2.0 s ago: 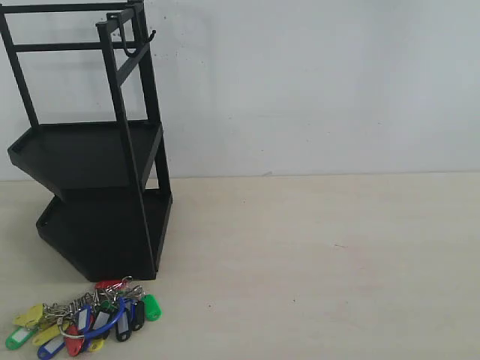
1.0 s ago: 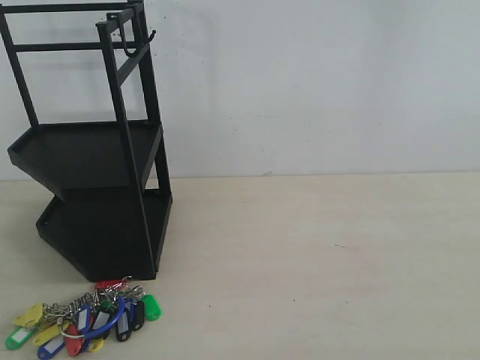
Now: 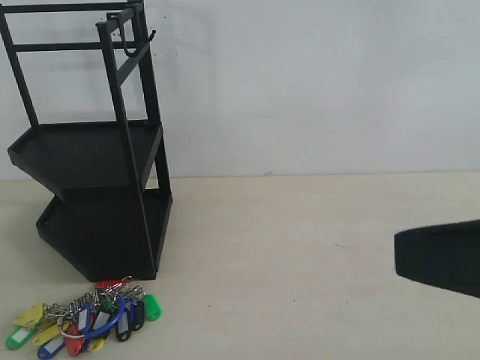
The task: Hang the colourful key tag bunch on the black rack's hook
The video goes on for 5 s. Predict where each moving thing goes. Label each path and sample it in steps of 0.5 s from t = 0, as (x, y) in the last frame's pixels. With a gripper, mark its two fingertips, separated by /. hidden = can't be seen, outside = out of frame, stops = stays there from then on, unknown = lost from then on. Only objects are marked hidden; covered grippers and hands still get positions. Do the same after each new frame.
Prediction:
robot's right gripper: (395, 245)/(395, 245) (323, 60)/(323, 61) (151, 244)/(151, 244) (138, 258)/(139, 258) (204, 267)/(204, 267) (180, 291)/(180, 291) (133, 301)/(176, 297) (88, 318)/(128, 322) (87, 321)/(121, 325) (96, 316)/(129, 322) (94, 311)/(127, 318)

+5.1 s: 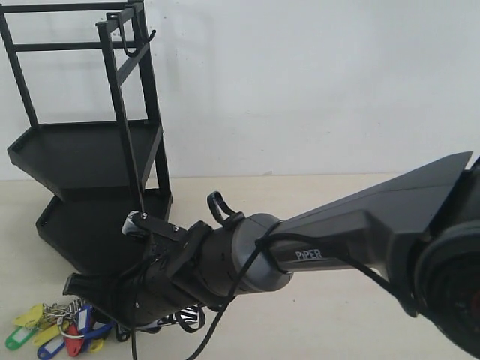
colourful key tag bunch: (85, 319) (71, 325) (60, 332) (72, 335) (95, 337) (95, 337) (96, 336) (96, 336) (93, 339) stops
robot's right gripper: (95, 311)/(127, 318) (91, 319)/(112, 324) (94, 326)/(100, 327) (89, 302)/(96, 302) (100, 309)/(107, 308) (96, 323)/(123, 317) (99, 336)/(134, 327) (114, 331)/(148, 323) (121, 340)/(135, 337) (123, 341)/(135, 337) (123, 327)/(127, 326)

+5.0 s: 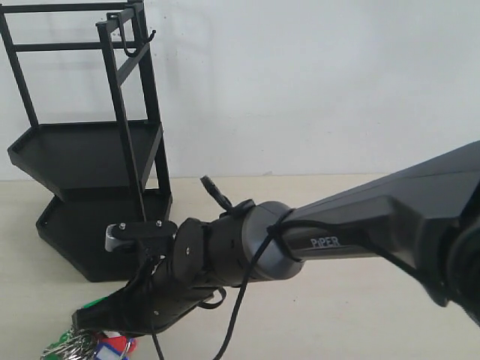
colourful key tag bunch: (91, 341) (113, 304) (135, 266) (157, 229) (168, 184) (179, 139) (177, 117) (167, 109) (157, 101) (150, 112) (150, 117)
robot's right gripper: (123, 327)/(127, 326) (109, 288)/(113, 287) (95, 227)/(99, 226) (164, 165)/(169, 165) (188, 127)/(192, 126) (214, 78)/(218, 78) (197, 53)/(200, 53) (185, 50)/(189, 50) (174, 40)/(178, 40) (160, 55)/(164, 54) (148, 58)/(152, 57)

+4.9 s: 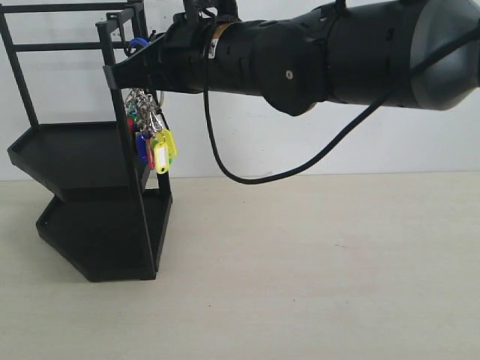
robot's right gripper: (148, 58)/(152, 57) (147, 57)/(152, 56) (145, 54)/(151, 53) (117, 54)/(172, 43) (139, 39)/(194, 28) (208, 65)/(244, 56) (286, 235)/(286, 235) (338, 295)/(338, 295) outside outside outside

